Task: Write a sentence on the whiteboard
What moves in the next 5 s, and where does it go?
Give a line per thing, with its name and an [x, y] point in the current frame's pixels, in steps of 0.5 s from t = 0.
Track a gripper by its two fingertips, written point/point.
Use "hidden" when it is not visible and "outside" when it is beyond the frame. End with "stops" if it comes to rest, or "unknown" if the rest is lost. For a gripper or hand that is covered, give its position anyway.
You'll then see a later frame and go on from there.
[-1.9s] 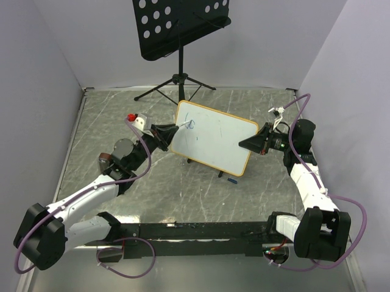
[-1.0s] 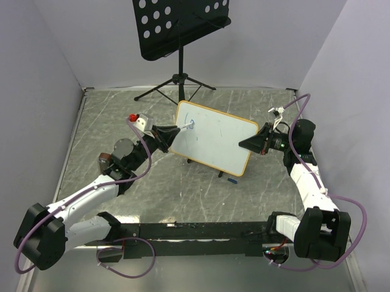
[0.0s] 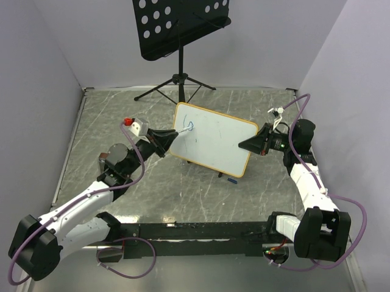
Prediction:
white marker pen: [180, 131] [181, 129] [183, 128] [184, 131] [184, 134] [185, 133] [189, 126] [187, 124] [186, 132] [188, 134] [191, 134]
robot's left gripper: [176, 131]/[177, 132] [179, 131]/[180, 132] [179, 128]/[180, 128] [179, 129]/[180, 130] [179, 133]/[180, 134] [180, 134]/[181, 135] [185, 125]/[186, 126] [181, 124]/[182, 124] [181, 131]/[182, 132] [183, 133]/[184, 134] [185, 133]/[186, 134]

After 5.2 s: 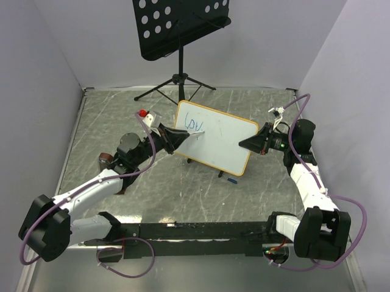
white marker pen: [192, 134] [194, 128] [192, 130] [191, 132] [193, 136] [195, 136] [192, 129] [187, 134] [185, 140] [186, 144] [187, 145]
robot's left gripper: [187, 132]/[188, 133] [189, 127]/[190, 128] [185, 126]/[186, 127] [185, 131]/[186, 132] [188, 135]/[189, 136] [190, 135]/[191, 136] [187, 128]/[187, 129] [181, 130]/[181, 131] [178, 139]/[179, 140] [181, 143]/[182, 144] [182, 145]/[182, 146]

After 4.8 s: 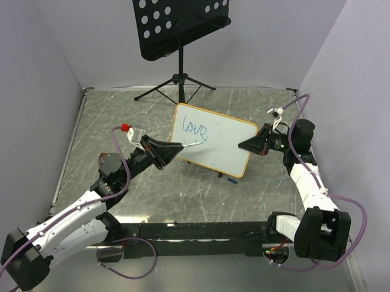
white marker pen: [187, 145] [188, 145] [192, 143] [198, 137] [204, 130] [206, 129] [205, 128] [201, 130] [202, 135] stops
robot's left gripper: [181, 145]/[182, 145] [181, 145]/[182, 146] [190, 145]/[191, 146] [197, 133]/[198, 134] [201, 128]/[202, 128] [201, 128]/[202, 129] [200, 128]/[201, 129] [195, 128]/[196, 129] [196, 134]/[197, 135] stops

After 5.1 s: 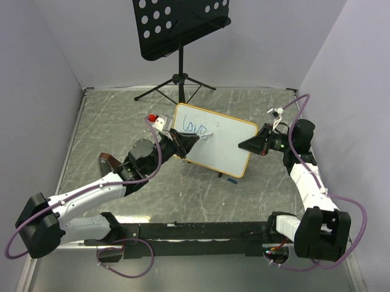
white marker pen: [202, 136] [204, 135] [206, 134] [203, 139] [203, 140] [209, 133] [213, 130] [214, 132] [213, 134] [211, 137] [209, 141]
robot's left gripper: [197, 135]/[198, 136] [198, 134]/[200, 134] [201, 132]/[202, 133] [197, 139]/[198, 139] [197, 139]/[198, 140] [203, 133]/[204, 134] [209, 131]/[210, 131] [208, 129]/[209, 130] [205, 130]/[206, 131] [205, 134]/[206, 135] [206, 139]/[207, 140]

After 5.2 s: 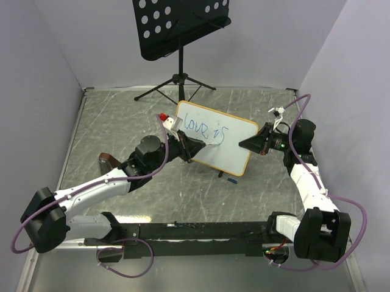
white marker pen: [208, 144] [196, 139] [183, 143] [174, 156] [174, 158] [174, 158] [174, 158] [175, 159] [174, 160] [170, 158] [165, 154]
robot's left gripper: [203, 142]/[204, 143] [197, 137]/[198, 138] [174, 141]/[175, 141] [169, 158]/[169, 158] [170, 158]/[170, 159] [169, 158]/[170, 159] [170, 158]/[170, 159] [170, 158]/[171, 159] [169, 160]/[170, 160] [164, 158]/[165, 159] [159, 156]/[160, 156]

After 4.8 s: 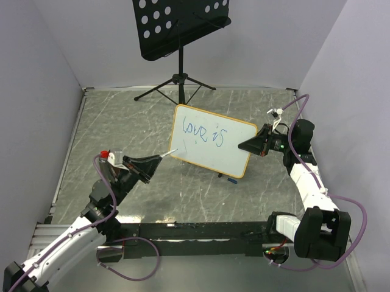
white marker pen: [165, 155] [167, 153] [168, 153] [170, 153] [173, 152] [173, 150] [172, 151] [172, 153] [175, 150] stops
robot's left gripper: [159, 156]/[160, 156] [162, 154]/[163, 155] [164, 153]/[165, 154] [166, 152]/[167, 153] [169, 151]/[170, 152] [166, 148]/[167, 148] [164, 150]/[166, 150] [167, 153]/[168, 154] [171, 150]/[172, 150] stops

